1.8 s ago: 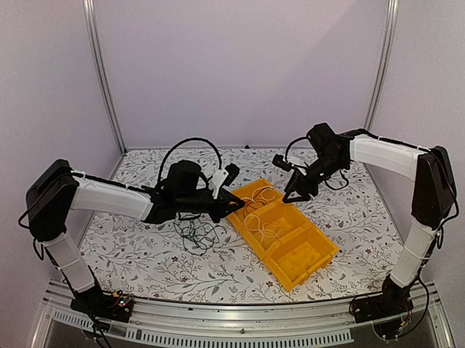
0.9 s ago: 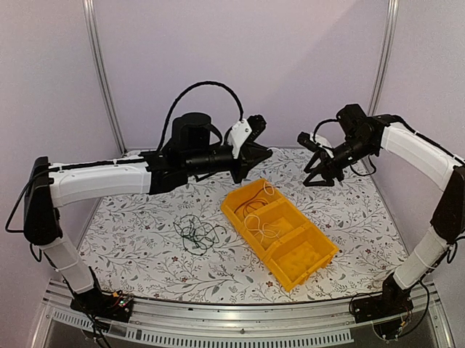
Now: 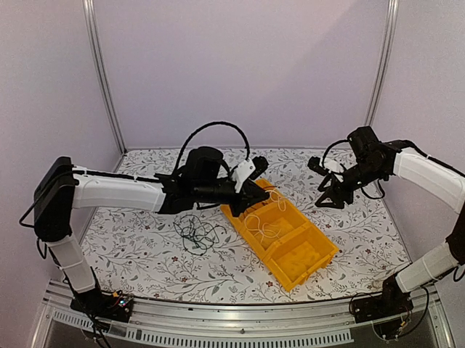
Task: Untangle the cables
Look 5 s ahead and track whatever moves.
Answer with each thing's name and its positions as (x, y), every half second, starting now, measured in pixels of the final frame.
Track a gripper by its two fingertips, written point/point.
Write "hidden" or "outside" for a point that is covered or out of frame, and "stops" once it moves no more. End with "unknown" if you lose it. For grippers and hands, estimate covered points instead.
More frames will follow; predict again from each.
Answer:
white cable: (276, 201) (272, 207) (272, 216) (272, 224) (273, 227) stops
white cable: (196, 233) (196, 233) (196, 233) (196, 233) (196, 233) (196, 233) (196, 233) (196, 233) (196, 233) (196, 225) (186, 227)
black cable: (198, 234) (198, 234) (198, 234) (198, 234) (198, 234) (198, 234) (198, 234) (198, 234) (198, 234) (199, 228) (189, 230)
dark green cable: (195, 233) (195, 233) (195, 233) (195, 233) (195, 233) (195, 233) (195, 233) (195, 233) (195, 233) (195, 225) (186, 227)
robot's left gripper: (269, 196)/(269, 197) (260, 210)/(260, 210) (251, 233)/(251, 234) (243, 242)/(243, 243) (267, 238)/(267, 238) (253, 225)/(260, 234) (195, 211)/(204, 213) (189, 219)/(196, 219) (192, 221)/(197, 221) (197, 217)/(198, 217) (184, 209)/(185, 209)
robot's right gripper: (317, 205)/(320, 190) (317, 206)/(320, 192) (314, 202)/(317, 189) (311, 199)/(314, 186) (311, 201)/(314, 188) (311, 199)/(314, 187) (304, 184)/(307, 172) (299, 192)/(301, 179) (302, 195)/(305, 182) (302, 196)/(304, 183) (243, 177)/(242, 162)

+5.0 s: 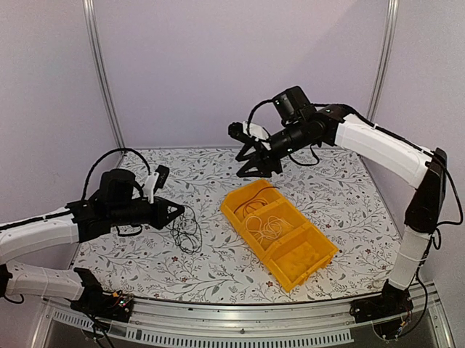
white cable: (185, 228) (186, 224) (180, 220) (167, 214) (179, 223) (180, 223) (183, 221) (185, 219) (166, 185) (162, 189) (169, 193)
black cable: (187, 231) (189, 227) (183, 223) (170, 216) (180, 223) (180, 224) (183, 223) (187, 221) (169, 187) (165, 192) (171, 196)
dark green cable: (185, 228) (185, 224) (179, 221) (167, 217) (178, 224) (179, 225) (182, 223) (185, 220) (166, 185) (162, 189) (169, 194)
robot's left gripper: (184, 209)/(184, 209) (182, 201)/(182, 201) (182, 201)/(182, 201) (157, 178)/(157, 178) (142, 162)/(147, 161) (157, 218)/(167, 217) (176, 217)/(184, 218) (185, 209)/(185, 209) (153, 165)/(153, 165) (155, 172)/(155, 172) (163, 175)/(163, 175)
robot's right gripper: (237, 177)/(237, 162) (196, 213)/(195, 200) (187, 208)/(188, 201) (185, 197)/(186, 196) (191, 213)/(192, 211) (191, 215)/(192, 214) (191, 216)/(191, 214) (191, 215)/(192, 213) (201, 214)/(201, 214) (191, 199)/(193, 187) (181, 184)/(181, 170)

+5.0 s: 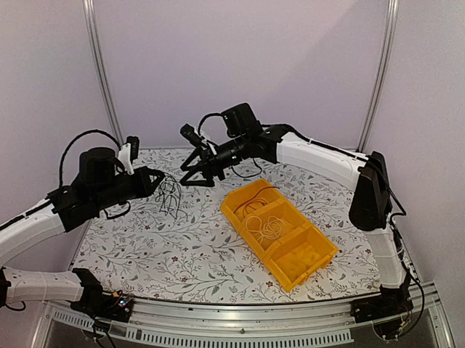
white cable: (169, 193) (171, 193) (118, 106) (119, 63) (106, 62) (132, 138) (158, 197) (165, 207) (170, 209) (173, 206) (178, 194)
black cable: (171, 196) (173, 196) (146, 161) (150, 133) (139, 145) (154, 203) (170, 231) (172, 232) (173, 233) (176, 235) (181, 230)
dark green cable: (169, 194) (171, 194) (125, 124) (127, 78) (107, 88) (132, 175) (161, 224) (166, 227) (170, 228) (176, 232) (181, 225)
robot's left gripper: (163, 175)/(163, 175) (165, 175)/(165, 175) (104, 74)/(104, 74) (107, 17)/(107, 17) outside (125, 121)/(126, 121) (151, 174)/(151, 174) (162, 178)/(162, 178) (168, 180)/(168, 180) (175, 208)/(180, 209) (182, 200)/(183, 201)
robot's right gripper: (182, 184)/(182, 170) (174, 174)/(174, 173) (191, 212)/(191, 212) (199, 226)/(199, 226) (199, 228)/(199, 228) (190, 201)/(192, 186) (184, 141)/(188, 122) (178, 174)/(179, 159) (175, 174)/(175, 174) (174, 170)/(174, 170) (175, 158)/(175, 158)

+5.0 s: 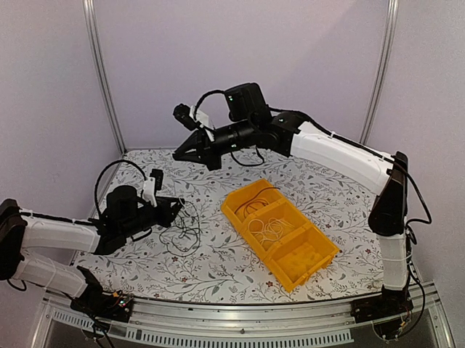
white cable: (179, 194) (175, 148) (202, 77) (334, 55) (312, 90) (292, 89) (293, 97) (296, 106) (305, 124) (290, 142) (287, 179)
robot's left gripper: (182, 201)/(184, 201) (190, 217)/(194, 218) (186, 222)/(191, 223) (180, 221)/(186, 222) (181, 216)/(188, 217) (183, 213)/(191, 213) stops
robot's right gripper: (174, 157)/(174, 157) (176, 81)/(176, 81) outside outside outside (325, 13)/(325, 13) (320, 25)/(320, 25) (322, 26)/(322, 26) (319, 30)/(319, 30) (310, 56)/(310, 56) (300, 105)/(300, 105)

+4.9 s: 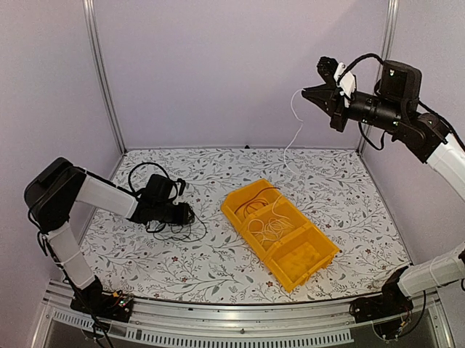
white cable: (288, 174) (284, 200) (280, 220) (276, 229) stops
black cable: (182, 228) (181, 228) (179, 229) (177, 229) (180, 224) (184, 215) (185, 206) (186, 201) (190, 165) (212, 86) (216, 122)
dark green cable: (177, 223) (176, 224) (174, 225) (171, 225) (173, 219) (176, 209) (176, 205) (174, 209) (163, 219) (148, 234) (150, 230)
robot's left gripper: (186, 215)/(193, 215) (186, 215)/(193, 215) (181, 218)/(189, 218) (178, 215)/(184, 215) (183, 204)/(183, 204) (184, 196)/(184, 196) (181, 194)/(181, 194) (181, 196)/(181, 196) (159, 208)/(159, 208) (152, 227)/(152, 227) (152, 217)/(162, 214)
robot's right gripper: (303, 93)/(303, 93) (292, 156)/(292, 156) (282, 194)/(282, 194) (277, 229)/(278, 227) (261, 192)/(262, 178) (214, 206)/(214, 192) (201, 209)/(204, 203) (200, 205)/(200, 204) (199, 141)/(199, 141) (232, 19)/(232, 19) (230, 75)/(230, 75)

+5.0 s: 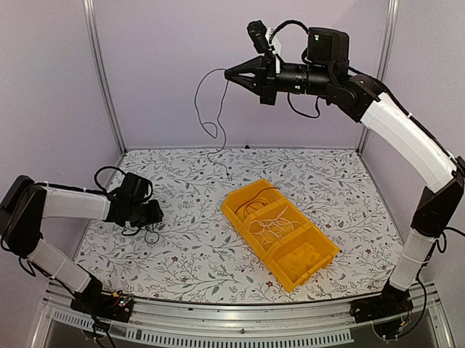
black cable: (214, 120) (253, 156) (276, 166) (304, 204) (305, 236) (303, 255) (300, 250) (298, 250) (297, 258) stops
robot's left gripper: (152, 217)/(162, 214) (153, 209)/(163, 207) (151, 211)/(162, 208) (149, 213)/(160, 211) (148, 215)/(158, 214) (147, 217)/(157, 215) (147, 220)/(157, 218) (148, 219)/(158, 218) (149, 220)/(157, 218) (151, 210)/(157, 208) (134, 201)/(142, 198)
robot's right gripper: (227, 74)/(227, 74) (269, 92)/(269, 92) (301, 108)/(301, 108) (337, 135)/(337, 135) (332, 194)/(332, 194) (323, 226)/(323, 226) (310, 223)/(310, 223) (311, 225)/(311, 225) (310, 249)/(310, 249) (296, 254)/(296, 249) (291, 220)/(288, 205)

